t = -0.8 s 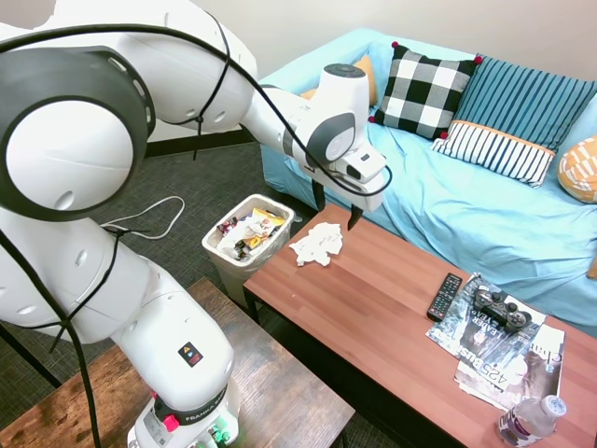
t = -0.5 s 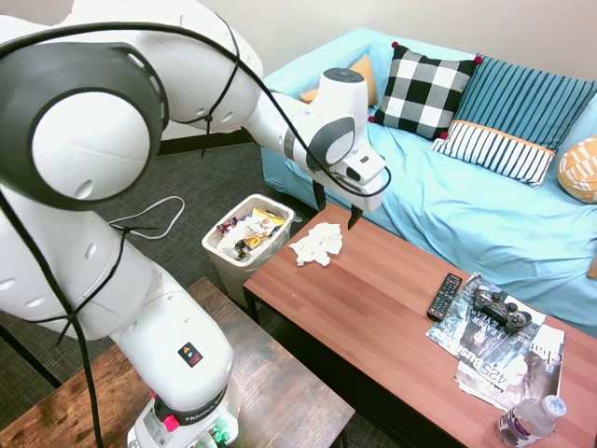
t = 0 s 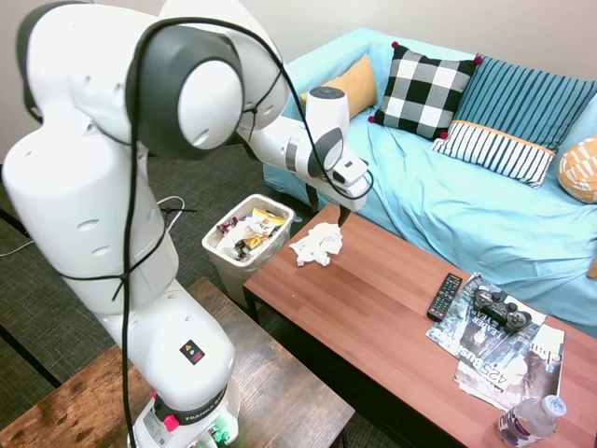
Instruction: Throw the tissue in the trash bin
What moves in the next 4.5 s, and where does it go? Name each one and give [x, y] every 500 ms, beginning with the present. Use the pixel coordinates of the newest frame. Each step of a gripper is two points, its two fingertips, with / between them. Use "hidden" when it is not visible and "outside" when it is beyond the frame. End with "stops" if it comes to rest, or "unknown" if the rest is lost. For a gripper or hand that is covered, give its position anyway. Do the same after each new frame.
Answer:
crumpled white tissue: [317, 244] [317, 244] [317, 244] [317, 244] [319, 242] [322, 239] [286, 210] [241, 222] [244, 231] [246, 235]
robot gripper with black fingers: [315, 212]/[340, 226] [314, 217]/[336, 230] [314, 222]/[333, 235] [314, 227]/[329, 239] [317, 228]/[327, 236] [323, 225]/[326, 228] [285, 196]/[288, 198] [241, 205]/[244, 207] [241, 205]/[247, 207] [241, 205]/[249, 207]

